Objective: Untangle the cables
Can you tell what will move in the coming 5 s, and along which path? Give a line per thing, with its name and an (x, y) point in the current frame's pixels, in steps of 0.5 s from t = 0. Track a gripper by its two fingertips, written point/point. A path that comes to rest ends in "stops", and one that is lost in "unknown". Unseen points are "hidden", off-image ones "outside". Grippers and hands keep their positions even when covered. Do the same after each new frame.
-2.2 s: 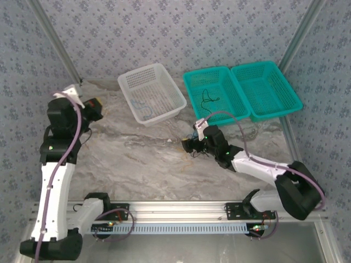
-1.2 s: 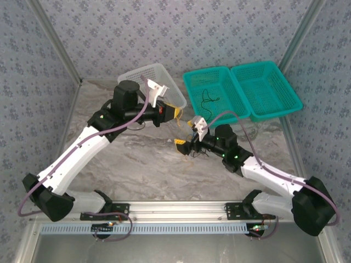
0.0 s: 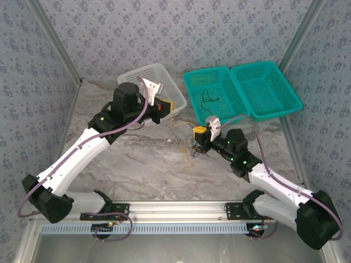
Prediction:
long yellow cable: (185, 124) (192, 114) (197, 108) (224, 98) (250, 88) (264, 97) (263, 104) stops
robot's left gripper: (172, 105)/(172, 105) (170, 104)/(170, 104) (157, 103)/(167, 103) (131, 112)/(149, 106) (117, 122)/(133, 112) (117, 121)/(133, 111) (121, 123)/(137, 113) (126, 125)/(142, 115) (141, 125)/(158, 118) (157, 134)/(175, 130) (169, 142)/(187, 143)
robot's right gripper: (193, 130)/(194, 130) (198, 109)/(199, 109) (205, 93)/(205, 93) (225, 71)/(226, 71) (257, 57)/(257, 57) (272, 73)/(286, 76) (267, 81)/(285, 90) (250, 92)/(269, 101) (222, 114)/(240, 118) (212, 122)/(230, 124) (214, 124)/(232, 127)

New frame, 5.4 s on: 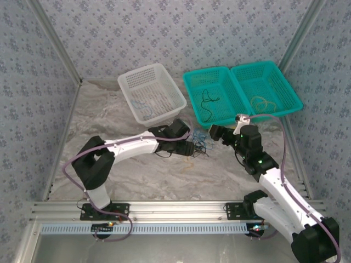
short yellow cable: (187, 160) (190, 154) (192, 148) (195, 142) (198, 131) (225, 108) (253, 101) (263, 106) (266, 105) stops
robot's left gripper: (175, 147)/(189, 149) (178, 150)/(185, 151) (182, 145)/(182, 145) (193, 135)/(193, 135) (193, 135)/(193, 135) (163, 128)/(178, 126) (161, 135)/(175, 132) (166, 136)/(182, 134) (171, 135)/(187, 133) (174, 137)/(190, 135) (174, 137)/(190, 135)
robot's right gripper: (213, 126)/(230, 129) (207, 131)/(223, 132) (195, 150)/(207, 143) (188, 145)/(202, 137) (193, 134)/(194, 134) (223, 103)/(224, 103) (266, 86)/(278, 88) (254, 94)/(274, 103) (225, 122)/(242, 128) (206, 137)/(221, 143) (201, 143)/(211, 145)

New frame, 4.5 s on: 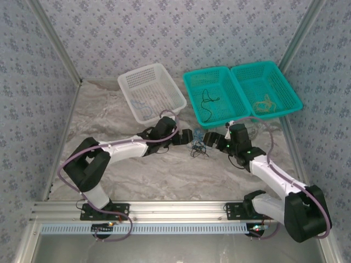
blue cable: (198, 139) (198, 139) (198, 139) (198, 139) (197, 139) (196, 138) (194, 136) (192, 135) (192, 136) (192, 136) (193, 133)
blue cable: (200, 141) (200, 141) (200, 141) (200, 141) (198, 141) (197, 141) (195, 141) (193, 141) stops
black cable: (199, 150) (199, 150) (199, 150) (199, 150) (199, 151) (198, 151) (196, 152) (194, 152) (193, 153) (192, 153) (189, 153)
robot's left gripper: (173, 137)/(190, 135) (174, 137)/(190, 135) (173, 138)/(190, 135) (173, 138)/(190, 135) (177, 132)/(193, 133) (175, 132)/(191, 135) (186, 131)/(197, 144) (189, 124)/(199, 140) (197, 131)/(201, 138) (200, 133)/(201, 133) (196, 134)/(198, 136)
robot's right gripper: (206, 137)/(221, 143) (201, 143)/(211, 145) (208, 144)/(215, 145) (210, 142)/(211, 142) (205, 141)/(206, 141) (204, 143)/(204, 142) (201, 135)/(201, 135) (196, 132)/(196, 132) (193, 132)/(193, 131) (194, 129)/(194, 129) (195, 119)/(195, 119)

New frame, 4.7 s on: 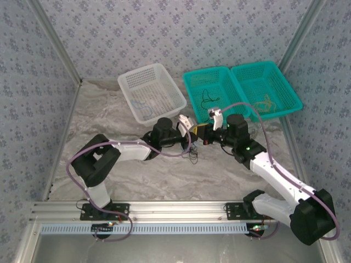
blue cable: (192, 135) (194, 131) (195, 130) (194, 130) (189, 126) (184, 120) (181, 115) (181, 113) (179, 110) (168, 102) (155, 93)
blue cable: (191, 144) (191, 141) (193, 140) (192, 140) (190, 141) (185, 140) (180, 139) (180, 138) (180, 136) (184, 134) (185, 134)
black cable: (191, 153) (188, 153) (190, 153) (190, 153) (188, 151) (185, 148) (183, 145) (182, 144) (184, 141) (186, 139) (186, 140)
robot's left gripper: (201, 132)/(201, 132) (196, 136)/(198, 138) (191, 142)/(193, 144) (185, 134)/(192, 144) (183, 117)/(194, 132) (190, 122)/(190, 122) (188, 112)/(188, 112) (188, 113)/(188, 113) (186, 112)/(187, 112) (174, 97)/(174, 97) (165, 89)/(165, 89)
robot's right gripper: (194, 128)/(195, 127) (195, 118)/(195, 118) (203, 112)/(204, 112) (200, 114)/(200, 113) (194, 117)/(195, 117) (190, 119)/(198, 115) (183, 132)/(198, 127) (182, 129)/(189, 127) (183, 129)/(187, 128) (196, 143)/(199, 142) (198, 140)/(210, 139)

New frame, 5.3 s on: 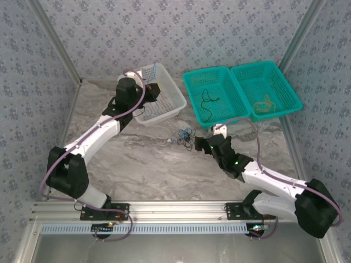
blue cable: (152, 88) (156, 97) (160, 104) stops
blue cable: (185, 134) (185, 134) (185, 134) (185, 134) (185, 134) (185, 134) (185, 134) (185, 134) (188, 136) (196, 143) (201, 147)
black cable: (186, 140) (186, 140) (186, 140) (186, 140) (186, 140) (186, 140) (186, 140) (186, 140) (188, 142) (192, 148) (194, 151)
robot's left gripper: (158, 86)/(159, 86) (154, 84)/(154, 84) (144, 95)/(159, 91) (162, 100)/(179, 100) (172, 121)/(189, 119) (175, 136)/(187, 135) (180, 135)/(189, 136) (185, 133)/(191, 134) (191, 138)/(191, 138) (199, 147)/(199, 147) (199, 152)/(199, 152)
robot's right gripper: (199, 137)/(219, 137) (206, 137)/(226, 138) (209, 137)/(228, 140) (207, 137)/(226, 141) (210, 136)/(228, 142) (210, 136)/(228, 143) (209, 136)/(227, 143) (208, 136)/(226, 143) (205, 139)/(223, 143) (211, 139)/(230, 142) (207, 147)/(217, 149)

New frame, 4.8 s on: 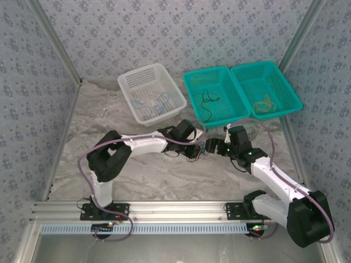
robot's left gripper: (198, 153)/(198, 153) (199, 152)/(199, 152) (198, 152)/(198, 152) (198, 153)/(198, 153) (197, 152)/(197, 152) (191, 146)/(193, 146) (185, 144)/(195, 149) (193, 133)/(202, 147) (204, 128)/(207, 135) (202, 140)/(204, 143) (200, 146)/(200, 146)
robot's right gripper: (208, 144)/(223, 146) (204, 149)/(210, 150) (202, 147)/(206, 148) (201, 148)/(204, 149) (202, 148)/(202, 148) (205, 137)/(206, 137) (206, 134)/(206, 134) (205, 132)/(206, 132) (203, 131)/(204, 131) (208, 124)/(208, 124) (214, 116)/(214, 116)

